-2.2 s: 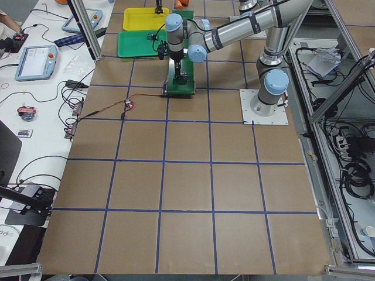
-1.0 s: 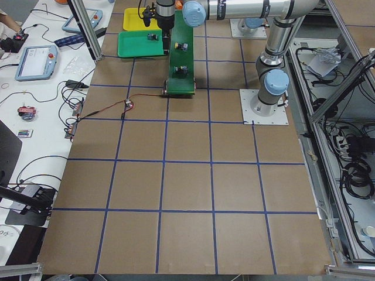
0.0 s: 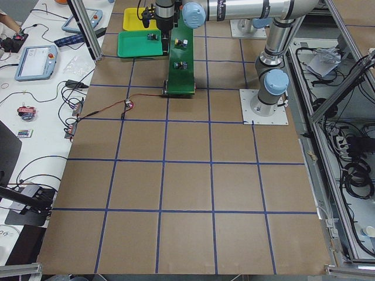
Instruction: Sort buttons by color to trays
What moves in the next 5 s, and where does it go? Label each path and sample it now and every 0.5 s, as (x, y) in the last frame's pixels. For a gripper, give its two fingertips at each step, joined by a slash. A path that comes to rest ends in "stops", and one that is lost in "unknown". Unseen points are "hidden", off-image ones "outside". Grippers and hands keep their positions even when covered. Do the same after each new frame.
green push button: (180, 66) (181, 63) (181, 61) (181, 59) (181, 56) (181, 54) (181, 52) (181, 50) (182, 48) (182, 46) (182, 44)
robot's right gripper: (176, 28)/(178, 20) (179, 40)/(181, 32) (183, 43)/(184, 36) (181, 39)/(182, 35) (167, 23)/(167, 19) (157, 18)/(158, 14) (156, 17)/(157, 12) (161, 10)/(162, 2) (173, 12)/(174, 4) (182, 19)/(183, 10) (187, 27)/(188, 19)

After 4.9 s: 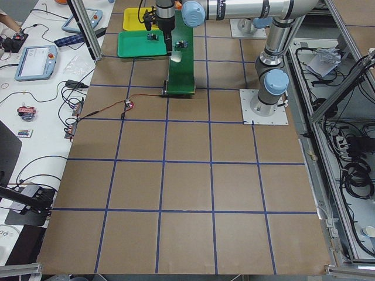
green push button: (182, 44) (182, 42) (182, 41) hidden hidden hidden hidden (146, 45) stops
robot's right gripper: (187, 25)/(188, 17) (187, 35)/(188, 27) (186, 41)/(188, 33) (186, 40)/(186, 36) (179, 33)/(180, 30) (164, 30)/(164, 27) (152, 38)/(153, 35) (155, 34)/(157, 26) (173, 12)/(174, 3) outside outside

